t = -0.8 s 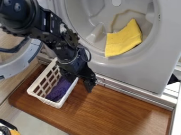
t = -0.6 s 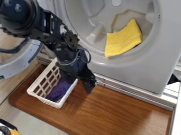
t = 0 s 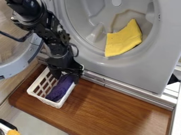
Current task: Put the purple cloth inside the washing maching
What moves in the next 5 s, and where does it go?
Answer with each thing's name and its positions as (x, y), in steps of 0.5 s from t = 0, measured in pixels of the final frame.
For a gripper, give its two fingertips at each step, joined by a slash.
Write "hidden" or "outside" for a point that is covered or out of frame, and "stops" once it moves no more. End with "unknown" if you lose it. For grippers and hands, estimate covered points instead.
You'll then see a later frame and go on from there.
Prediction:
purple cloth: (61, 88) (60, 89) (58, 88) (55, 89) (56, 90) (76, 98) (94, 109) (101, 99) (104, 58) (105, 24) (106, 27)
white plastic basket: (55, 84) (55, 85) (55, 86) (53, 89) (49, 86) (80, 104) (87, 106) stops
black robot gripper: (57, 79)/(76, 84) (61, 81)/(73, 85) (62, 80)/(71, 83) (60, 81)/(68, 84) (60, 82)/(68, 85) (78, 87)/(87, 91) (99, 100)/(108, 104) (105, 89)/(115, 92) (106, 50)/(114, 53) (106, 17)/(114, 20) (105, 21)/(116, 24)

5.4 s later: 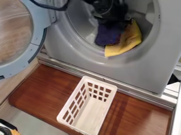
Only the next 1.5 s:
purple cloth: (111, 30) (114, 31) (115, 31) (116, 30)
black robot gripper: (105, 26)/(123, 30) (102, 28)/(124, 33) (91, 47)/(112, 53) (80, 66)/(99, 72)

